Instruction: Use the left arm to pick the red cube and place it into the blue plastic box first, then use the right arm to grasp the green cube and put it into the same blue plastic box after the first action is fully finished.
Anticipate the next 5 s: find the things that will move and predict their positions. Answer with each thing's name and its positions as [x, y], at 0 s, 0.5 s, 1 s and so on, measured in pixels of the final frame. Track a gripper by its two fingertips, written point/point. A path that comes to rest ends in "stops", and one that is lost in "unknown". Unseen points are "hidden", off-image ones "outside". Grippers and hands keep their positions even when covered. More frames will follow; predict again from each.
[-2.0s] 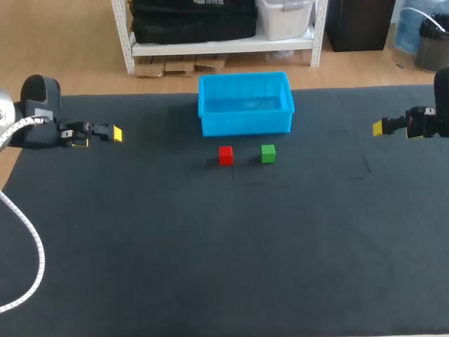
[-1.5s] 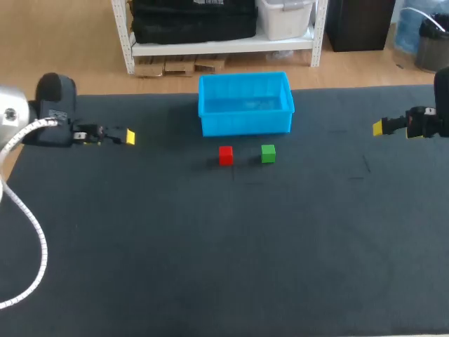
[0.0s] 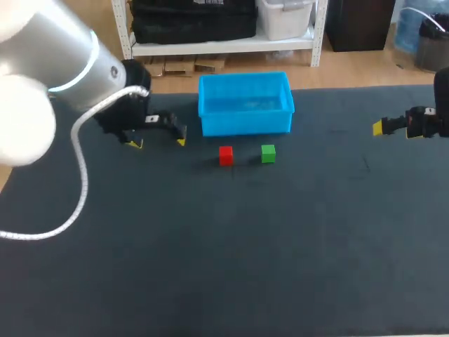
red cube: [226, 155] [226, 155] [226, 155] [226, 155] [226, 155] [226, 155] [226, 155] [225, 155] [224, 156] [220, 142] [215, 128]
robot's left gripper: [139, 144]/[179, 143] [161, 140]/[203, 136] [178, 142]/[219, 141] [193, 147]/[233, 144] [200, 147]/[238, 144] [204, 152]/[241, 148] [205, 155]/[242, 152] [205, 155]/[240, 153] [216, 156]/[228, 155] [214, 150]/[226, 150] [208, 129]/[221, 128]

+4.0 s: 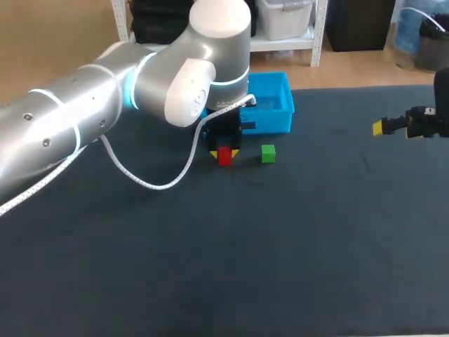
red cube: [224, 156] [220, 142] [215, 128] [203, 123] [196, 127] [204, 119] [214, 101] [221, 88] [223, 83] [221, 84] [220, 88]
robot's left gripper: [216, 156]/[228, 155] [214, 150]/[226, 150] [208, 129]/[221, 128] [193, 121]/[207, 120] [188, 127]/[202, 126] [194, 118]/[208, 117] [211, 99]/[224, 98] [213, 85]/[225, 85] [217, 80]/[230, 79] [214, 85]/[226, 84] [213, 91]/[225, 91]

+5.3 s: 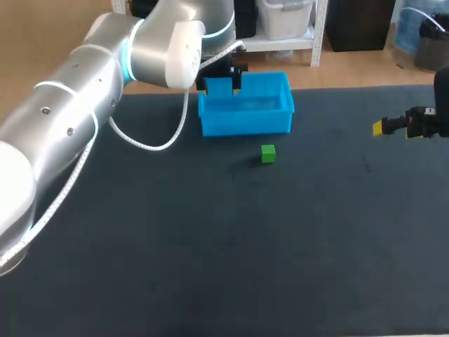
robot's left gripper: [206, 93]/[231, 93] [200, 89]/[235, 89] [186, 83]/[223, 84] [167, 98]/[203, 101] [143, 131]/[180, 134] [140, 137]/[176, 139] stops
robot's right gripper: [375, 133]/[406, 135] [375, 133]/[406, 135] [375, 133]/[406, 135] [375, 133]/[406, 135] [375, 133]/[406, 135] [375, 133]/[406, 135] [366, 127]/[398, 128] [320, 120]/[358, 120] [301, 123]/[340, 121] [301, 123]/[340, 122] [276, 124]/[316, 122]

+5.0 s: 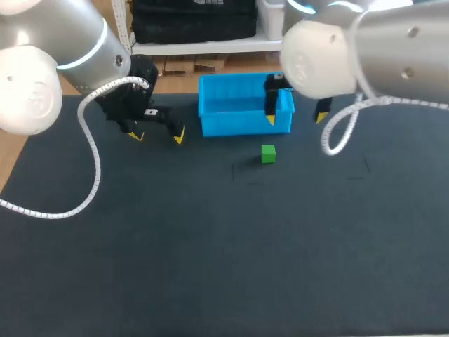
green cube: [268, 154] [268, 154] [268, 154] [268, 154] [268, 154] [274, 152] [272, 143] hidden hidden [274, 89] hidden
robot's right gripper: [276, 124]/[316, 122] [264, 136]/[302, 133] [258, 148]/[295, 145] [256, 153]/[291, 149] [255, 157]/[290, 152] [267, 157]/[279, 156] [264, 148]/[276, 146] [262, 113]/[275, 111] [261, 100]/[275, 97] [268, 90]/[281, 87] [266, 80]/[278, 77]

